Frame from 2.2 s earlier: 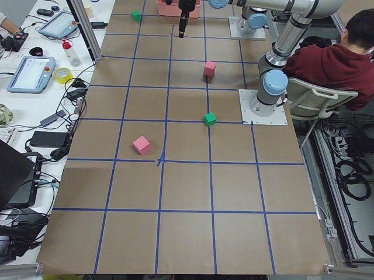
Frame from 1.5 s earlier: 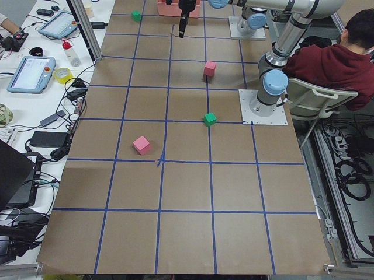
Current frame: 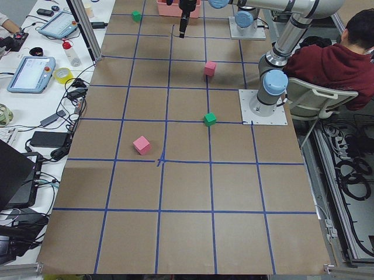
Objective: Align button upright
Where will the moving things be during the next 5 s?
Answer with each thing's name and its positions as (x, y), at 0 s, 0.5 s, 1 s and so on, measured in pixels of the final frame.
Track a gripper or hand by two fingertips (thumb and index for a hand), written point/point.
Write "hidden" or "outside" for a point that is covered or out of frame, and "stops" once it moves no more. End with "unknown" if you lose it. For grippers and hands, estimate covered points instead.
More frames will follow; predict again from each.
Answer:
robot's right gripper: outside outside outside (176, 3)/outside (178, 4)/(178, 1) outside outside (181, 1)/outside (183, 4)/outside (182, 5)/outside (183, 6)/(184, 2)

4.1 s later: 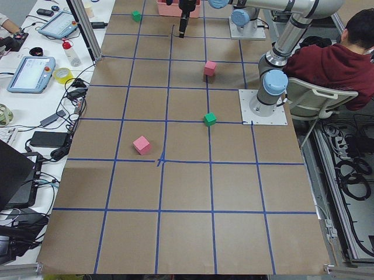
robot's right gripper: (182, 3)/outside (182, 5)/outside (183, 6)/(184, 3) (182, 4)/(183, 1) outside outside outside (162, 25)/(162, 22) (160, 45)/(160, 42) (161, 55)/(161, 52) (160, 58)/(161, 55)

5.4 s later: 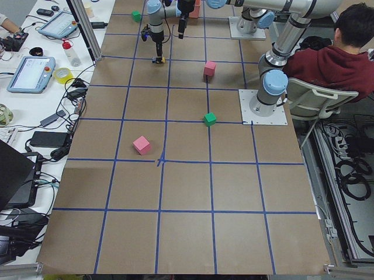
operator's hand: (22, 33)/(18, 37) (10, 38)/(7, 42) stops
robot's left gripper: (181, 39)/(184, 29) (181, 42)/(184, 31) (176, 43)/(178, 33) (167, 47)/(169, 37) (158, 53)/(160, 42) (155, 57)/(158, 47) (158, 61)/(159, 51) (159, 64)/(160, 55) (159, 65)/(161, 56) (160, 63)/(161, 58) (160, 60)/(161, 55)
robot's right gripper: (160, 59)/(160, 54) (161, 38)/(161, 29) (170, 6)/outside outside outside outside outside stops

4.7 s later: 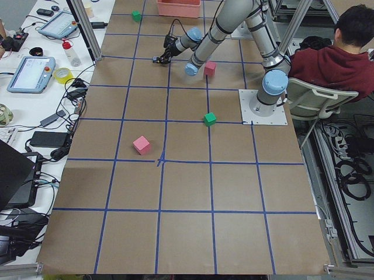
yellow-capped black push button: (159, 60) (163, 56) (167, 52) (172, 50) (173, 51) (172, 52) (170, 54) stops
robot's left gripper: (160, 62)/(161, 58) (160, 58)/(161, 54) (167, 53)/(168, 49) (176, 52)/(175, 47) (175, 53)/(173, 49) (172, 57)/(170, 52) (172, 55)/(171, 51) (174, 56)/(173, 52) (174, 56)/(173, 52) (172, 57)/(168, 48) (166, 54)/(162, 43)

